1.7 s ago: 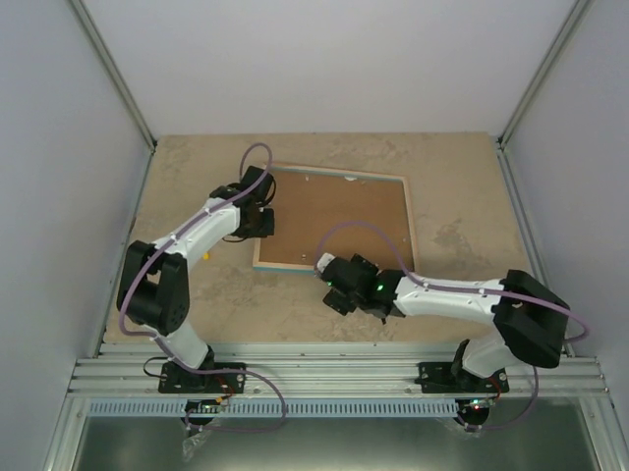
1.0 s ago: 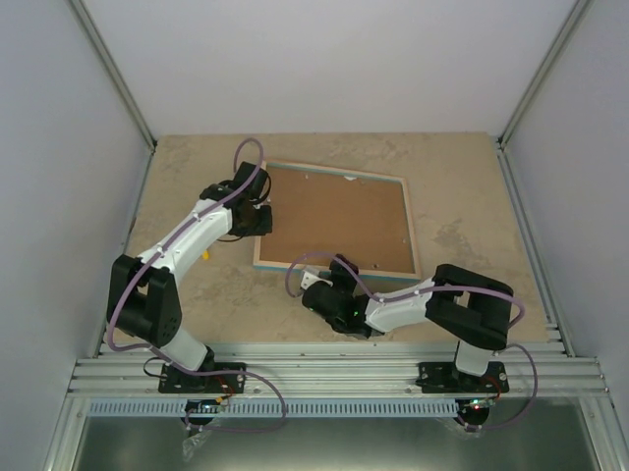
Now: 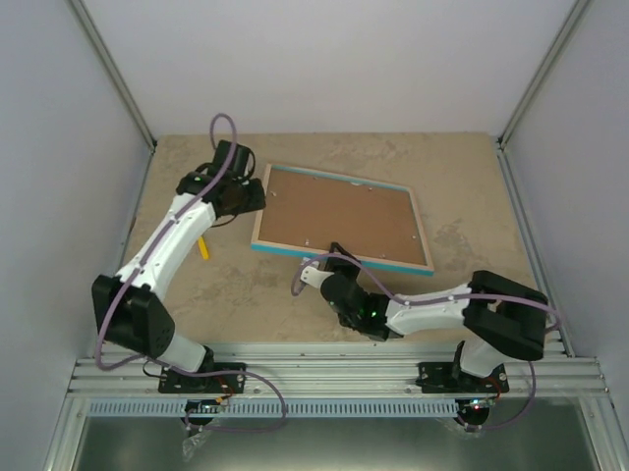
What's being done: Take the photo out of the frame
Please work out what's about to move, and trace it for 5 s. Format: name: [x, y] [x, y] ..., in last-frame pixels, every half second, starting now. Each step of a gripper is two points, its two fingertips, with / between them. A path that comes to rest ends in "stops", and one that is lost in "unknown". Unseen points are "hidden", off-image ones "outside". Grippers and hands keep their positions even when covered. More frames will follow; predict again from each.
blue picture frame: [340, 216] [332, 207] [324, 198] [317, 206] [319, 228] [309, 258] [298, 255] stops
hot-air balloon photo: hidden hidden hidden hidden [317, 230] [309, 258] [299, 256] stops
white mat board: hidden hidden hidden hidden [318, 229] [309, 258] [299, 256] stops
robot's left gripper: [248, 201]/[260, 198] [201, 168]/[229, 155] [190, 184]/[221, 167] [202, 191]/[233, 176] [221, 215]/[250, 202] [225, 238]/[252, 226] [217, 246]/[243, 232] [218, 249]/[244, 235] [217, 247]/[244, 234] [215, 248]/[243, 239] [220, 252]/[246, 245]
robot's right gripper: [331, 249]/[334, 243] [313, 226]/[317, 218] [309, 191]/[317, 183] [327, 167]/[335, 165] [354, 198]/[359, 201] [354, 233]/[357, 237] [345, 233]/[347, 237] [340, 236]/[344, 241] [348, 242]/[360, 249] [347, 243]/[366, 245] [349, 252]/[364, 251]

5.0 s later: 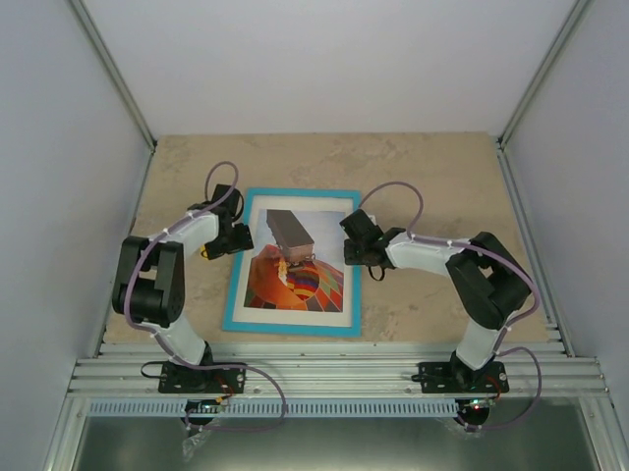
blue picture frame: [297, 260] [291, 261] [287, 260] [308, 249] [345, 234] [387, 225] [423, 235] [428, 241] stops
robot's left gripper: [220, 252]/[246, 245] [227, 249]/[239, 246] [223, 251]/[231, 249] [221, 249]/[228, 247] [255, 234]/[262, 233] [321, 223]/[327, 221] [356, 230]/[363, 228] [363, 232]/[376, 228] [349, 219]/[371, 212] [263, 235]/[289, 224] [218, 268]/[245, 249]
robot's right gripper: [349, 252]/[364, 252] [343, 248]/[351, 248] [339, 245]/[347, 245] [338, 241]/[346, 240] [375, 220]/[383, 219] [439, 202]/[447, 200] [469, 219]/[477, 218] [465, 217]/[485, 216] [447, 194]/[473, 196] [360, 236]/[381, 236] [335, 260]/[356, 262]

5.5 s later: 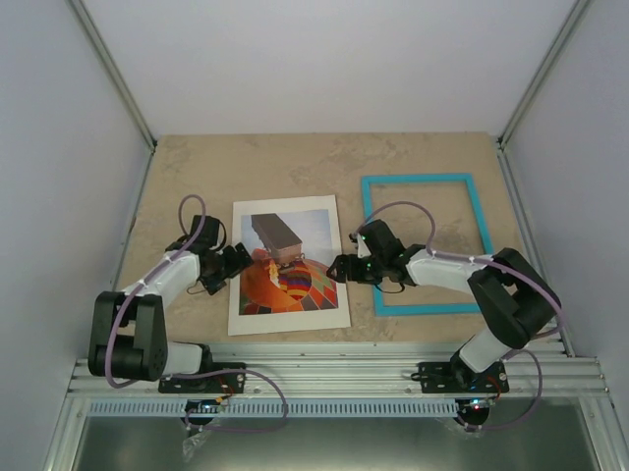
hot-air balloon photo: [288, 263] [294, 261] stops
robot's left gripper: [225, 282]/[252, 262] [236, 280]/[260, 261] [240, 278]/[264, 259] [241, 276]/[266, 257] [242, 276]/[266, 258] [240, 276]/[265, 258] [236, 262]/[262, 245] [226, 256]/[255, 241] [222, 254]/[252, 240] [250, 260]/[283, 250] [245, 266]/[279, 257]
robot's right gripper: [328, 273]/[351, 276] [323, 263]/[347, 266] [326, 256]/[350, 258] [333, 260]/[359, 261] [330, 263]/[355, 264] [328, 259]/[352, 261] [323, 255]/[347, 257] [316, 257]/[338, 259] [308, 259]/[331, 260] [328, 260]/[352, 260] [333, 272]/[358, 272]

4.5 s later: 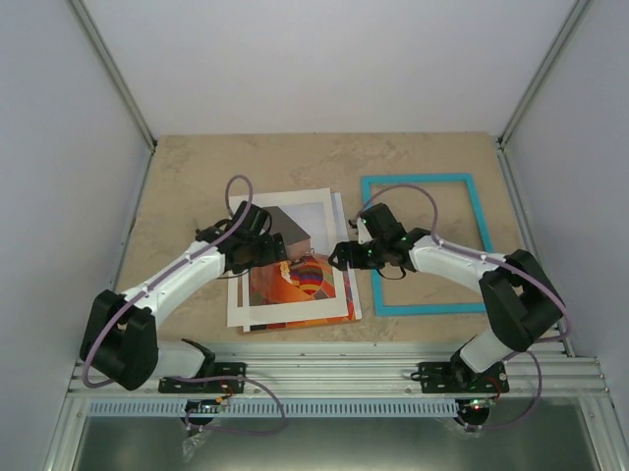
hot-air balloon photo: [299, 259] [299, 259] [299, 259] [299, 259] [299, 259] [298, 259] [293, 260] [291, 259] [286, 257] [281, 255] [280, 254]
white mat board: [283, 255] [282, 255] [282, 255] [281, 255] [281, 255] [280, 255] [277, 255] [275, 255] [271, 253] [266, 250] [264, 250]
robot's left gripper: [251, 260]/[284, 251] [243, 266]/[278, 257] [219, 256]/[253, 245] [211, 257]/[245, 246] [243, 259]/[277, 250] [262, 274]/[295, 266] [264, 279]/[297, 271] [265, 279]/[297, 272] [265, 280]/[298, 273] [271, 277]/[303, 270] [282, 260]/[316, 256]
robot's right gripper: [329, 261]/[354, 261] [331, 271]/[356, 271] [308, 261]/[332, 260] [312, 260]/[338, 259] [335, 271]/[361, 270] [333, 276]/[357, 277] [332, 275]/[351, 277] [334, 272]/[348, 274] [331, 264]/[343, 267] [333, 261]/[337, 263] [335, 262]/[335, 262]

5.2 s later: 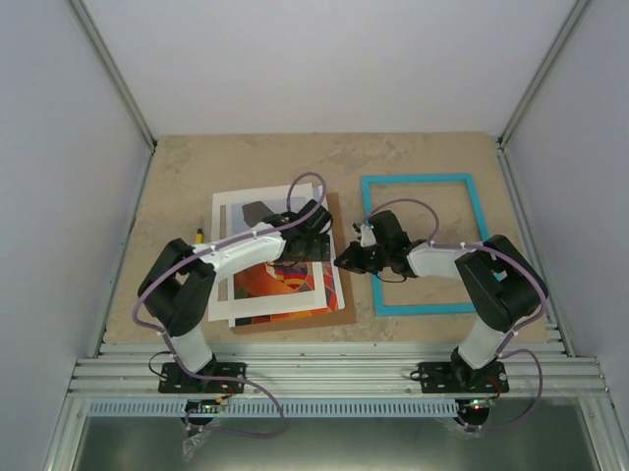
hot-air balloon photo: [280, 254] [281, 255] [285, 255] [288, 255] [290, 254] [299, 248] [322, 239] [346, 227] [373, 197] [360, 191] [335, 184]
robot's left gripper: [288, 252]/[323, 251] [282, 256]/[316, 258] [276, 264]/[310, 265] [282, 268]/[316, 268] [284, 270]/[318, 269] [293, 261]/[328, 258] [293, 247]/[326, 239] [250, 242]/[283, 230] [208, 227]/[246, 214] [206, 221]/[244, 209] [246, 232]/[272, 214]
robot's right gripper: [336, 263]/[336, 263] [336, 263]/[336, 263] [341, 262]/[342, 262] [338, 261]/[343, 263] [328, 252]/[333, 254] [339, 246]/[339, 247] [356, 238]/[357, 238] [378, 228]/[378, 228] [395, 197]/[395, 197] [374, 180]/[375, 180] [352, 177]/[352, 177]

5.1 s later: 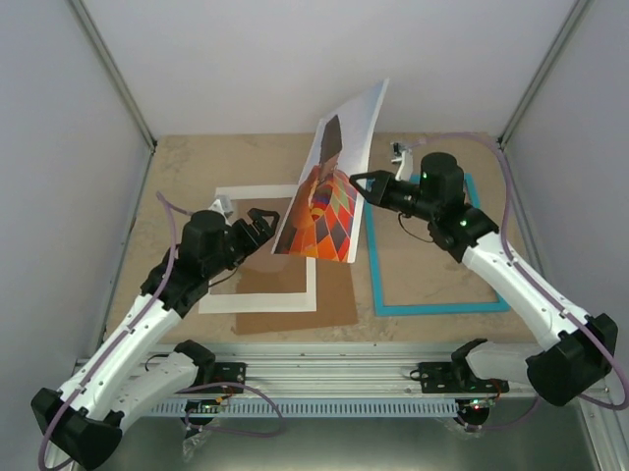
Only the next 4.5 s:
hot-air balloon photo: [329, 182] [334, 206] [336, 212] [331, 216] [320, 218] [291, 199] [298, 181] [303, 201] [311, 197] [334, 198]
robot's left gripper: [255, 235]/[278, 215] [273, 268]/[282, 239] [286, 255]/[281, 225] [286, 240]/[281, 228] [280, 231]/[280, 231] [280, 187]/[280, 187] [292, 163]/[292, 163] [296, 196]/[296, 196] [288, 198]/[288, 198] [276, 192]/[276, 192]
robot's right gripper: [351, 178]/[352, 179] [357, 185]/[357, 185] [356, 192]/[356, 192] [358, 195]/[358, 196] [360, 199]/[361, 203] [377, 201]/[387, 208] [373, 207]/[398, 191] [354, 213]/[373, 178] [346, 197]/[358, 154] [348, 192]/[353, 159]

